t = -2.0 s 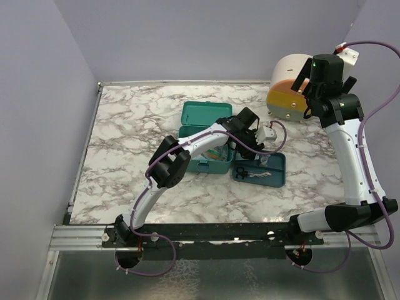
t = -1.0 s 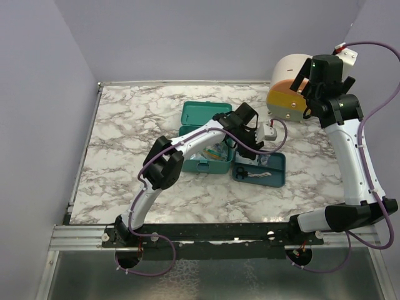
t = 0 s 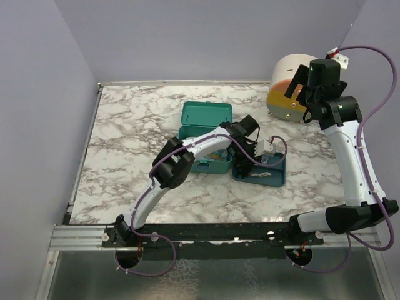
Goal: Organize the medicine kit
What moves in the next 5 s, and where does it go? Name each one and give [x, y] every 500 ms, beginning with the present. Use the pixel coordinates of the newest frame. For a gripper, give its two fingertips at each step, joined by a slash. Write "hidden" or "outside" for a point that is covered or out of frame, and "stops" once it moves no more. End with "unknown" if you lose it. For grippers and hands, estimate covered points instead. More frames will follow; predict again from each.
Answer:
dark teal divided tray: [259, 169] [259, 168] [259, 168] [259, 168] [261, 166] [262, 162] [273, 146] [266, 141] [229, 131] [214, 139] [208, 141]
robot's left gripper: [251, 168]/[250, 172] [253, 165]/[253, 169] [254, 162]/[254, 165] [253, 161]/[253, 165] [254, 164]/[254, 165] [255, 160]/[255, 161] [265, 146]/[265, 147] [257, 140]/[257, 141] [222, 131]/[222, 132] [208, 138]/[207, 139] [202, 140]/[202, 140]
robot's right gripper: [294, 90]/[319, 100] [291, 94]/[316, 104] [292, 93]/[318, 104] [294, 93]/[319, 103] [296, 93]/[321, 104] [303, 90]/[328, 102] [305, 85]/[330, 98] [306, 83]/[331, 97] [303, 84]/[327, 98] [299, 93]/[322, 107] [299, 94]/[322, 108]

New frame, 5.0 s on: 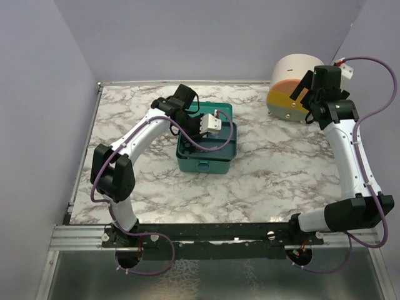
robot's left gripper: [202, 140]/[202, 140] [199, 143]/[199, 144] [199, 142]/[199, 142] [199, 142]/[199, 143] [199, 146]/[199, 146] [198, 142]/[198, 152] [202, 120]/[204, 138] [174, 72]/[187, 84] [166, 94]/[176, 92] [171, 104]/[179, 99] [174, 110]/[182, 105]
robot's right gripper: [299, 94]/[322, 108] [299, 94]/[322, 108] [299, 93]/[322, 107] [299, 92]/[321, 106] [298, 92]/[320, 106] [298, 93]/[320, 107] [297, 94]/[319, 107] [272, 62]/[294, 69] [232, 88]/[251, 91] [228, 105]/[245, 108] [222, 107]/[238, 110]

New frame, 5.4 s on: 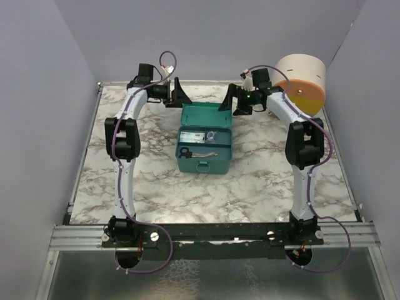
teal medicine box with hinged lid: [205, 139] [205, 138] [205, 137] [205, 135] [205, 133] [206, 133] [205, 136] [205, 141] [204, 146] stops
robot's left gripper: [183, 106]/[191, 101] [184, 108]/[192, 103] [188, 109]/[195, 104] [190, 107]/[196, 101] [192, 97]/[196, 92] [191, 96]/[193, 90] [190, 96]/[190, 90] [186, 105]/[185, 98] [185, 119]/[184, 113] [178, 126]/[190, 132] [181, 120]/[193, 128]
robot's right gripper: [219, 110]/[233, 114] [217, 107]/[229, 112] [216, 110]/[227, 116] [216, 107]/[227, 112] [218, 100]/[229, 105] [221, 103]/[231, 106] [225, 113]/[235, 114] [234, 141]/[244, 141] [237, 131]/[249, 130] [236, 152]/[252, 157] [224, 144]/[241, 149]

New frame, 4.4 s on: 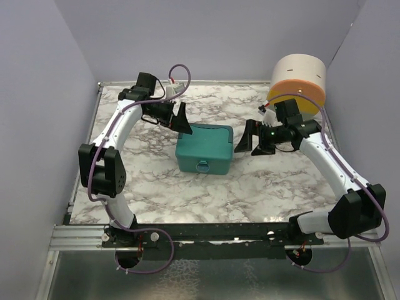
teal medicine box with hinged lid: [204, 149] [204, 149] [202, 145] [200, 142] [199, 141] [196, 143] [194, 144] stops
robot's left gripper: [181, 127]/[192, 131] [181, 120]/[193, 127] [176, 129]/[188, 137] [168, 136]/[181, 143] [167, 143]/[180, 149] [164, 158]/[178, 163] [162, 151]/[176, 158] [159, 131]/[174, 142] [169, 109]/[185, 115] [179, 113]/[193, 119] [180, 121]/[193, 126]
robot's right gripper: [236, 150]/[252, 154] [229, 145]/[246, 151] [213, 137]/[230, 141] [197, 116]/[214, 119] [186, 114]/[202, 115] [180, 117]/[196, 117] [179, 114]/[195, 113] [228, 90]/[246, 94] [233, 137]/[247, 144] [219, 144]/[229, 149] [215, 153]/[222, 157]

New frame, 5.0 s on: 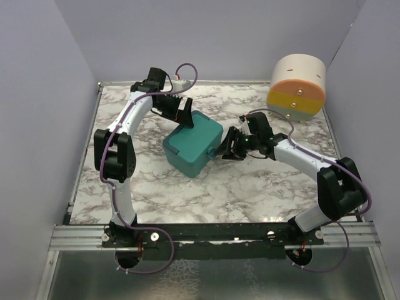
robot's right gripper: [215, 153]/[222, 157] [213, 154]/[218, 157] [215, 157]/[219, 160] [216, 156]/[219, 158] [214, 155]/[216, 158] [214, 157]/[215, 157] [215, 155]/[215, 155] [217, 154]/[218, 154] [220, 153]/[221, 153] [221, 151]/[222, 151] [211, 145]/[221, 150]

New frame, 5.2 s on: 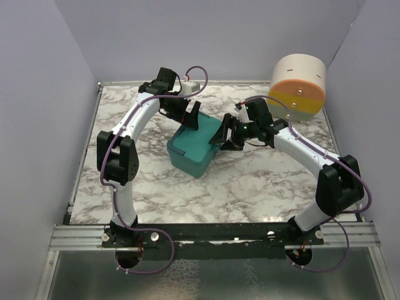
teal medicine box with hinged lid: [196, 144] [196, 144] [196, 144] [195, 144] [195, 144] [193, 143] [193, 142] [193, 142] [194, 141] [193, 139] [193, 136]
robot's left gripper: [183, 121]/[197, 129] [184, 121]/[198, 129] [185, 121]/[198, 129] [185, 121]/[199, 129] [184, 122]/[198, 129] [179, 116]/[193, 123] [157, 102]/[173, 108] [155, 139]/[155, 139] [166, 157]/[167, 157] [170, 143]/[171, 143] [168, 131]/[168, 131]
robot's right gripper: [210, 143]/[220, 148] [209, 142]/[219, 147] [208, 141]/[217, 147] [206, 143]/[215, 149] [204, 141]/[213, 149] [205, 140]/[213, 147] [213, 106]/[221, 112] [220, 103]/[220, 103] [218, 126]/[219, 126] [220, 131]/[220, 131] [217, 143]/[217, 143]

